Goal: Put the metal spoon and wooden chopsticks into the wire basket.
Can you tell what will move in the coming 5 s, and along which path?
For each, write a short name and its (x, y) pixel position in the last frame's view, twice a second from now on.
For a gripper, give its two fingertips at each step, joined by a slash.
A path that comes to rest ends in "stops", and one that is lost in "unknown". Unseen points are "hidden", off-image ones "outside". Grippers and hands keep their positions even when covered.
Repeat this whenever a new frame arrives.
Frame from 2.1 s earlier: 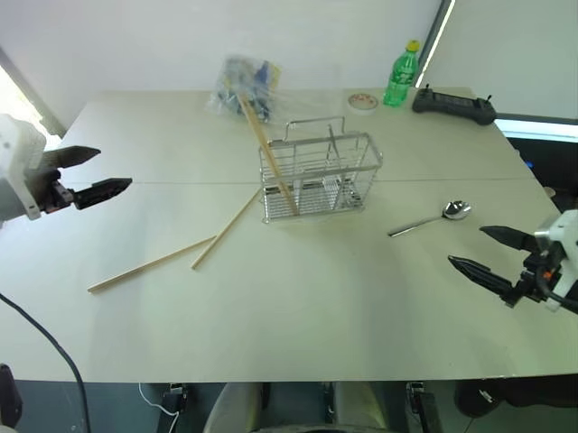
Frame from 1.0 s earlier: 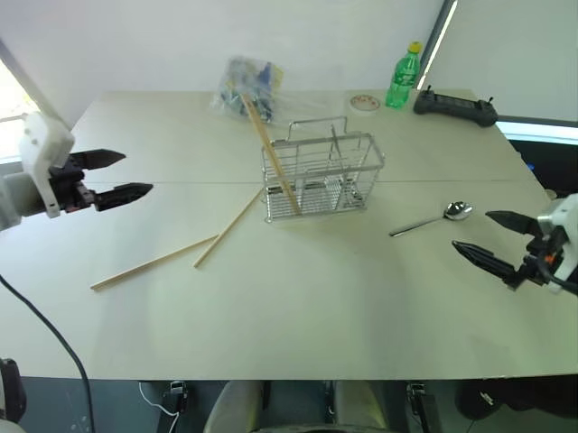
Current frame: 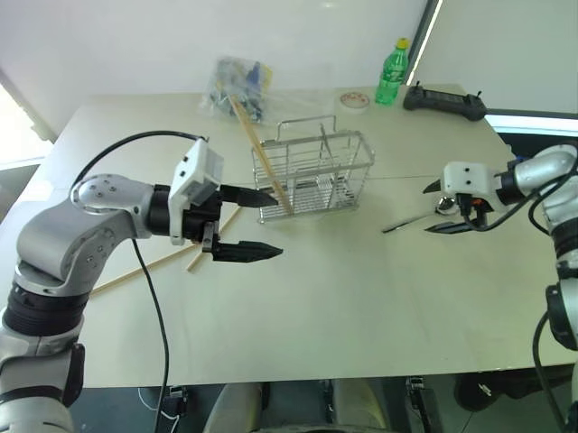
metal spoon: (427, 217) (427, 217) (427, 217) (420, 214) (412, 211) (409, 208) (408, 205) (412, 191) (398, 139) (348, 73) (338, 84)
left gripper: (279, 203)/(284, 251) (279, 205)/(284, 254) (277, 207)/(284, 255) (276, 201)/(283, 250) (275, 196)/(283, 245) (274, 189)/(282, 239) (271, 180)/(280, 228) (268, 166)/(278, 212) (267, 151)/(277, 198) (258, 137)/(271, 183) (251, 128)/(266, 175)
right gripper: (423, 192)/(424, 230) (422, 193)/(422, 228) (419, 194)/(415, 225) (416, 197)/(412, 220) (413, 199)/(408, 216) (410, 203)/(408, 211) (409, 202)/(409, 206) (411, 190)/(410, 194) (400, 142)/(399, 145) (348, 83)/(344, 87) (352, 73)/(342, 80)

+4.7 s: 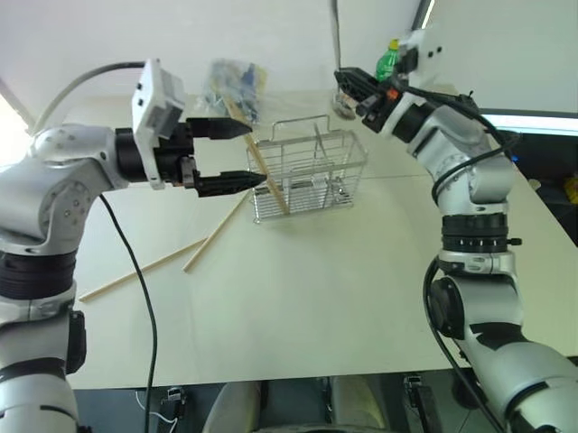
metal spoon: (338, 57) (338, 103) (338, 149) (340, 158) (344, 158) (348, 159) stops
wooden chopstick: (149, 265) (149, 265) (149, 265) (149, 265) (149, 265) (149, 265) (151, 242) (154, 202) (165, 132) (216, 140) (268, 147)
left gripper: (253, 130)/(267, 177) (250, 127)/(264, 174) (247, 124)/(262, 170) (220, 144)/(233, 186) (205, 181)/(213, 217) (190, 217)/(193, 248) (184, 202)/(185, 224) (178, 165)/(179, 175) (170, 87)/(172, 92) (219, 68)/(234, 77) (269, 48)/(295, 63)
right gripper: (338, 69)/(333, 73) (362, 77)/(348, 85) (386, 85)/(362, 98) (416, 85)/(390, 107) (401, 146)/(379, 172) (387, 207)/(367, 237) (384, 221)/(366, 252) (383, 227)/(368, 260) (384, 229)/(369, 262) (386, 222)/(369, 252) (388, 214)/(370, 243)

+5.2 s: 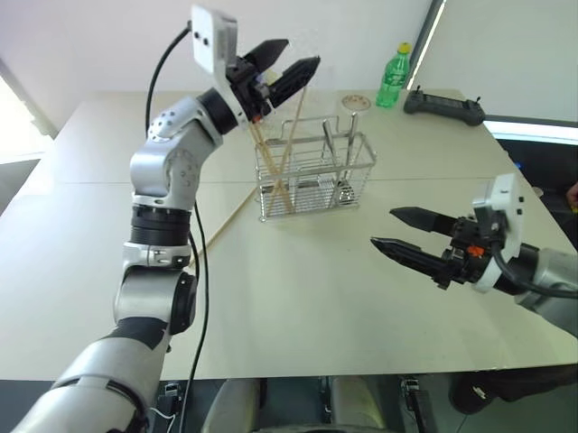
wooden chopstick: (288, 150) (291, 153) (291, 153) (292, 152) (292, 152) (292, 152) (294, 152) (301, 152) stops
wooden chopstick: (222, 228) (222, 228) (222, 228) (222, 228) (220, 226) (213, 220) (174, 174) (179, 55) (236, 68) (277, 81) (284, 82)
left gripper: (289, 41)/(320, 57) (252, 83)/(284, 104) (215, 138)/(238, 160) (218, 177)/(237, 199) (238, 188)/(251, 205) (247, 197)/(248, 200) (189, 135)/(191, 138) (158, 0)/(163, 1) (232, 1)/(235, 3) (287, 12)/(290, 14) (297, 18)/(301, 20)
right gripper: (389, 211)/(370, 239) (387, 210)/(368, 237) (383, 213)/(365, 239) (380, 221)/(360, 247) (377, 230)/(358, 258) (379, 230)/(360, 258) (380, 229)/(362, 258) (379, 228)/(361, 258) (380, 233)/(362, 261) stops

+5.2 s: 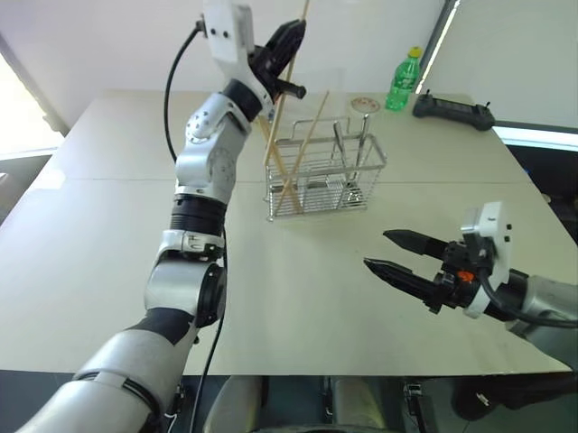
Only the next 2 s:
wooden chopstick: (286, 83) (285, 75) (296, 76) (305, 123) (302, 152)
left gripper: (302, 20)/(305, 23) (301, 9)/(306, 10) (314, 10)/(319, 11) (309, 32)/(334, 37) (255, 44)/(288, 74)
right gripper: (382, 233)/(363, 260) (384, 234)/(364, 259) (384, 233)/(364, 259) (387, 228)/(366, 253) (404, 203)/(381, 226)

